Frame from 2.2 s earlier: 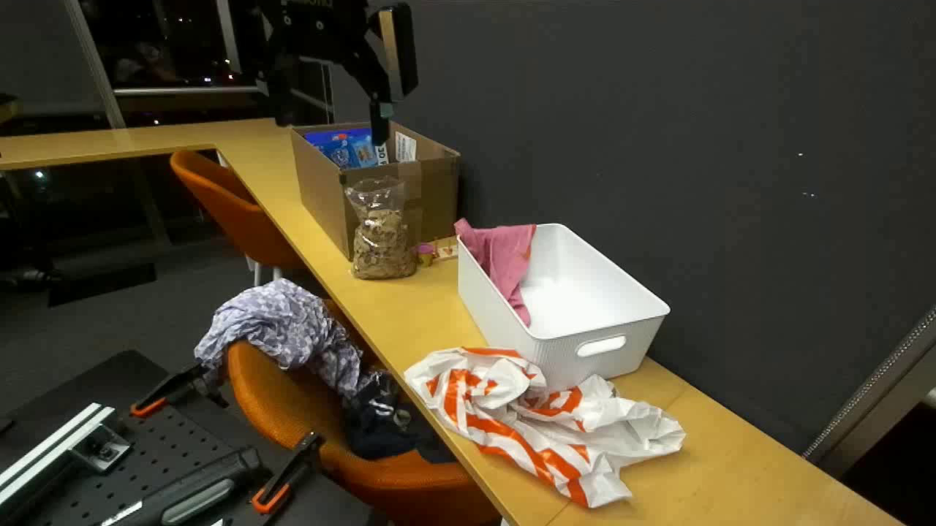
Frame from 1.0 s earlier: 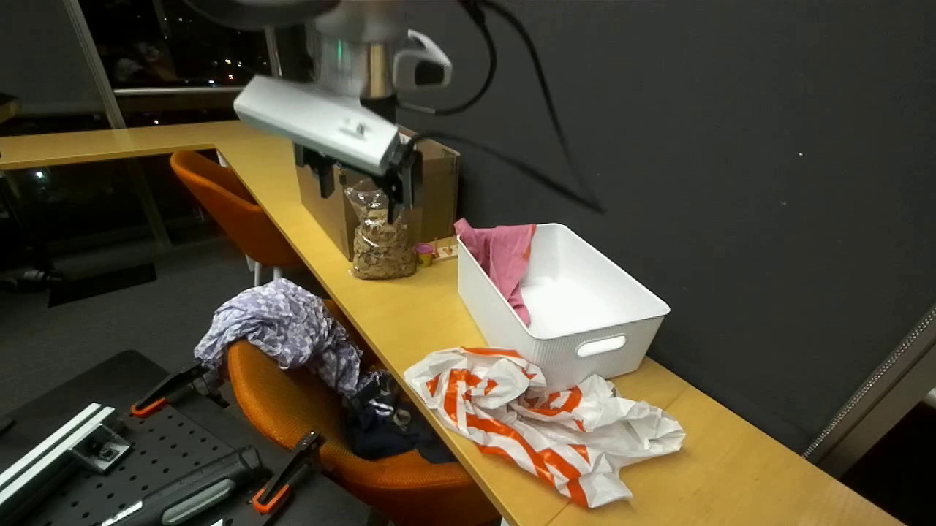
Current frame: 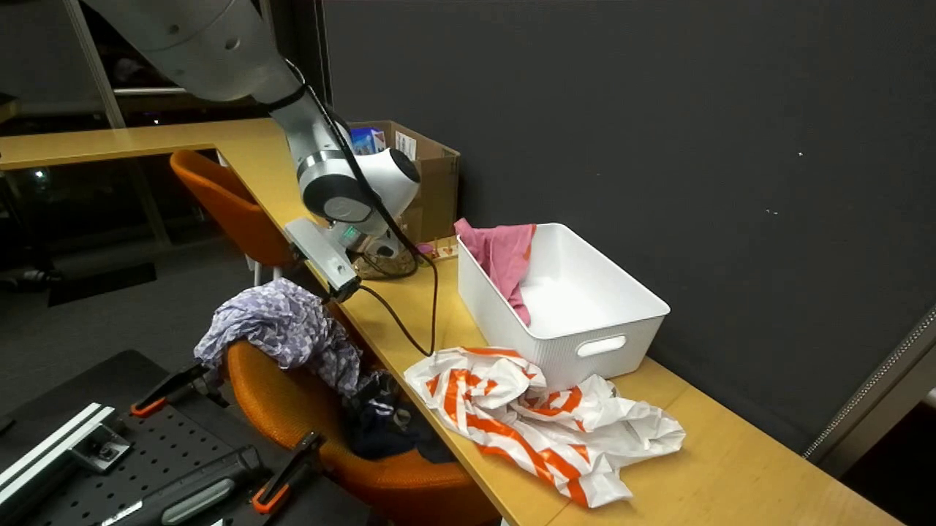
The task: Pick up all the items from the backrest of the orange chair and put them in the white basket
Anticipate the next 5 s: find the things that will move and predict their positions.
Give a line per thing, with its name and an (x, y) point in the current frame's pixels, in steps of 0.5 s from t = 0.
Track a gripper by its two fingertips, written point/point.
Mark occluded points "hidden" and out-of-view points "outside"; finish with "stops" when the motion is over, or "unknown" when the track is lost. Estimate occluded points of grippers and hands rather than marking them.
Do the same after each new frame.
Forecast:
purple checkered garment: (282, 332) (282, 332) (282, 333) (281, 331) (282, 320) (289, 286) (378, 271) (486, 261) (544, 232) (532, 255) (526, 293)
gripper: (323, 302)/(295, 271) (300, 310)/(277, 278) (279, 330)/(261, 303) (275, 317)/(269, 308) (284, 288)/(283, 285) (297, 226)/(295, 224) (374, 196)/(372, 194) (516, 187)/(513, 186) (583, 136)/(579, 136) (556, 174)/(553, 174) (550, 248)/(537, 249)

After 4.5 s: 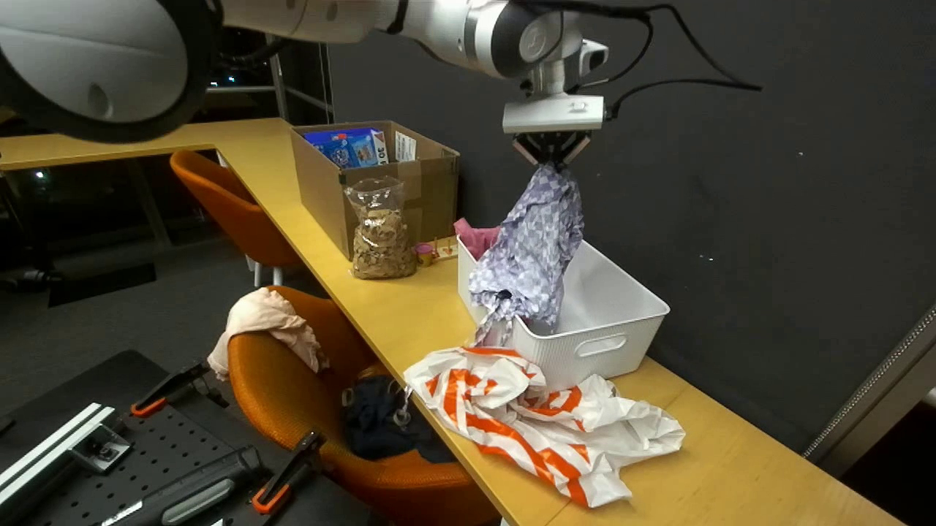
purple checkered garment: (531, 257) (525, 295) (530, 303) (536, 307) stops
pale peach cloth: (268, 326) (268, 326) (268, 326) (268, 326) (268, 326) (268, 326) (268, 326) (268, 326) (267, 326) (264, 325) (275, 291)
gripper: (554, 178)/(551, 178) (552, 250)/(537, 250) (587, 229)/(543, 230) (516, 237)/(465, 223) (378, 254)/(334, 234) (290, 290)/(252, 268) (279, 323)/(244, 300) (278, 329)/(244, 308) (260, 319)/(244, 311) (262, 310)/(256, 307) (295, 268)/(289, 265)

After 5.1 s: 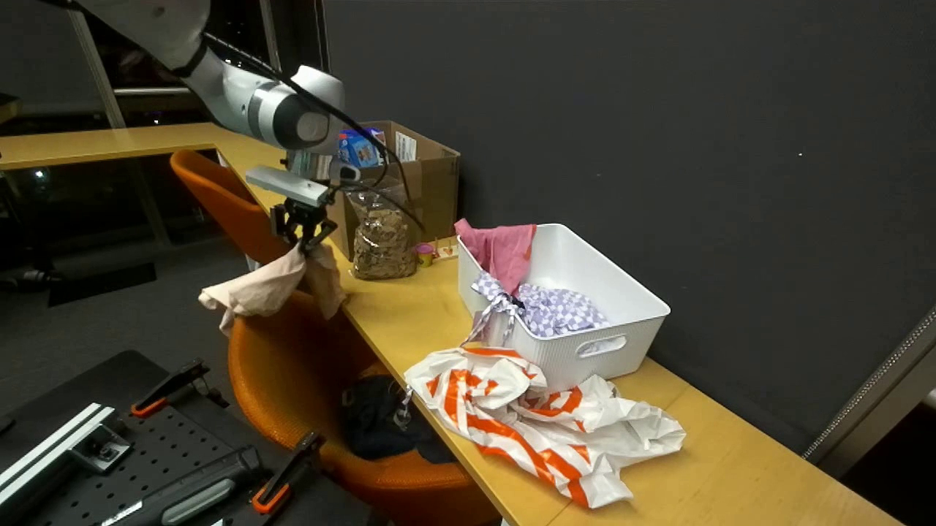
pale peach cloth: (279, 283) (391, 270) (455, 277) (499, 255) (556, 225) (554, 261) (544, 277) (537, 286) stops
gripper: (302, 259)/(297, 257) (386, 223)/(380, 221) (465, 240)/(458, 238) (533, 212)/(526, 211) (587, 173)/(579, 174) (579, 209)/(572, 210) (539, 234)/(515, 234) (485, 224)/(447, 225) (472, 236)/(435, 239) (476, 226)/(441, 235) (474, 232)/(451, 240)

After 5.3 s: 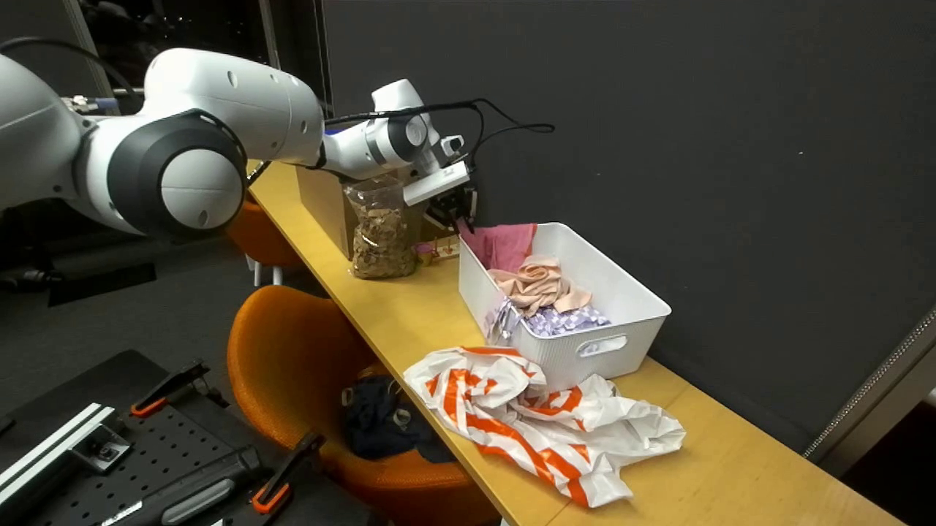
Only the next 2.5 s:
pink cloth: (500, 260) (499, 257) (503, 242) (519, 217) (534, 249) (549, 280)
gripper: (472, 230)/(461, 235) (468, 227)/(467, 227) (488, 203)/(487, 204) (545, 146)/(544, 147) (587, 199)/(585, 200) (540, 287)/(532, 288)

